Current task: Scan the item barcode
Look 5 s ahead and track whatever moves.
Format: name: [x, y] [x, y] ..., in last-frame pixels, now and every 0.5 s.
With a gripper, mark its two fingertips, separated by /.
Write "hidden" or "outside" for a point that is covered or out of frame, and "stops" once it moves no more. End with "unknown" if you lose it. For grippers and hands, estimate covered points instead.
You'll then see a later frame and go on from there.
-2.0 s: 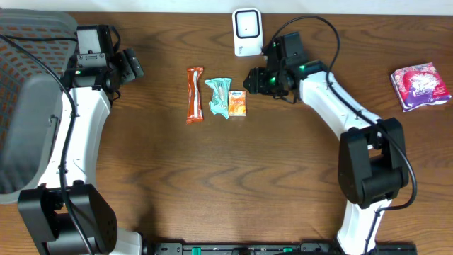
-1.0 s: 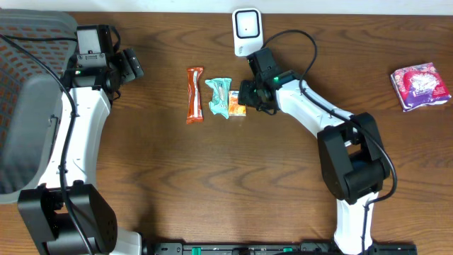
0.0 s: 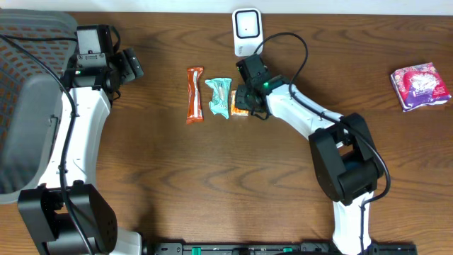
small orange packet: [239, 103] [242, 103] [245, 102] [248, 102] [251, 102] [251, 102] [251, 102] [251, 102] [254, 97] stops
right gripper: [236, 103]/[247, 105] [241, 102]/[251, 105] [245, 101]/[255, 104] [249, 101]/[259, 104] [253, 96]/[274, 104] [255, 96]/[273, 103] [255, 99]/[266, 103] [252, 101]/[260, 104] [254, 97]/[259, 100] stops

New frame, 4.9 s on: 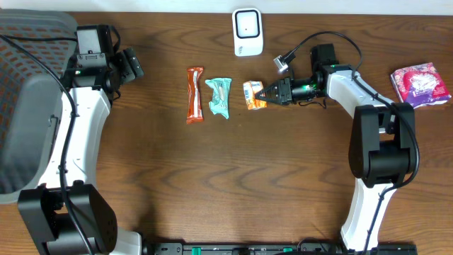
small orange packet: [255, 96] [255, 95] [255, 95] [256, 95] [261, 94] [264, 94] [266, 96] hidden hidden hidden hidden
right gripper: [256, 96]/[260, 98] [256, 96]/[260, 98] [256, 96]/[260, 98] [256, 96]/[260, 98] [262, 94]/[266, 97] [264, 94]/[269, 97] [263, 83]/[268, 86] [256, 50]/[261, 54] [247, 26]/[253, 28] [247, 17]/[253, 18] [286, 18]/[291, 19]

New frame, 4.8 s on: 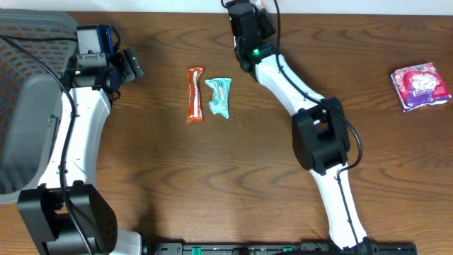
small orange packet: hidden hidden hidden [390, 71] [390, 60] [389, 68] [394, 70] [399, 72] [403, 74] stops
pink and purple pack: [420, 86] [420, 86] [420, 86] [420, 86] [420, 86] [422, 87] [427, 91] [433, 95] [437, 98] stops
right gripper: [257, 14]/[263, 14] [330, 24]/[334, 27] [370, 46]/[375, 51] [386, 66]/[391, 71] [386, 55]/[391, 61] [382, 61]/[388, 69] [373, 54]/[384, 67] [364, 47]/[380, 65] [340, 46]/[361, 66] [272, 61]/[296, 71] [235, 73]/[252, 76]

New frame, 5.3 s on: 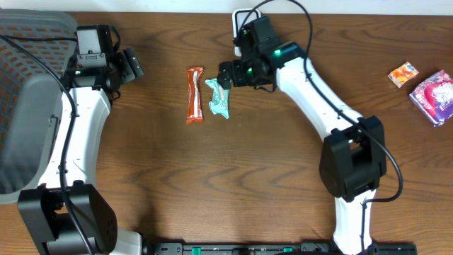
teal packet: [219, 97] [219, 97] [219, 97] [219, 97] [219, 97] [219, 97] hidden hidden hidden hidden [245, 85]
right gripper: [220, 82]/[234, 84] [207, 99]/[224, 96] [206, 107]/[222, 102] [208, 109]/[223, 101] [207, 109]/[223, 100] [206, 109]/[222, 99] [208, 108]/[222, 98] [214, 104]/[223, 98] [221, 97]/[228, 94] [231, 87]/[237, 88] [242, 83]/[248, 86]

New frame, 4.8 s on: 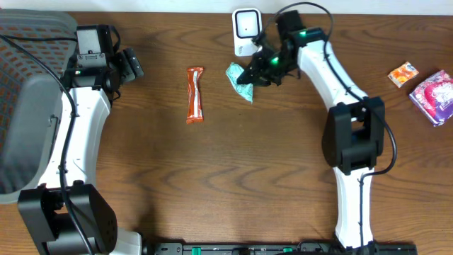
teal packet: [241, 82] [253, 89] [256, 93] [249, 45] [249, 16] [251, 15] hidden [392, 64] [398, 69] [402, 78] [407, 83]
right gripper: [238, 81]/[243, 84] [250, 87]/[256, 91] [253, 91]/[259, 94] [245, 45]/[251, 47] [243, 17]/[250, 18] [246, 16]/[252, 17] [295, 24]/[300, 27] [361, 46]/[366, 49] [391, 63]/[396, 65] [393, 70]/[401, 73] [390, 72]/[405, 75]

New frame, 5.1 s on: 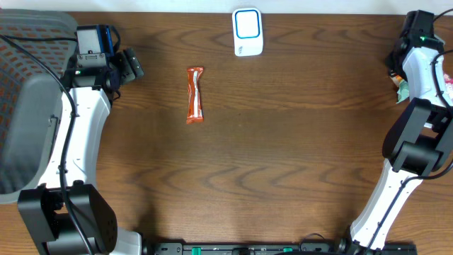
long red snack bar: [195, 95] [195, 95] [195, 95] [195, 95] [195, 95] [195, 95] [195, 95] [195, 95] [200, 95] [214, 92] [228, 89]
right gripper: [389, 72]/[406, 75] [376, 35]/[388, 43] [323, 13]/[340, 24] [281, 36]/[296, 44] [238, 59]/[252, 64] [195, 81]/[209, 84] [198, 87]/[209, 89] [194, 95]/[204, 96] [197, 97]/[205, 96] [211, 94]/[218, 92] [224, 91]/[231, 89]

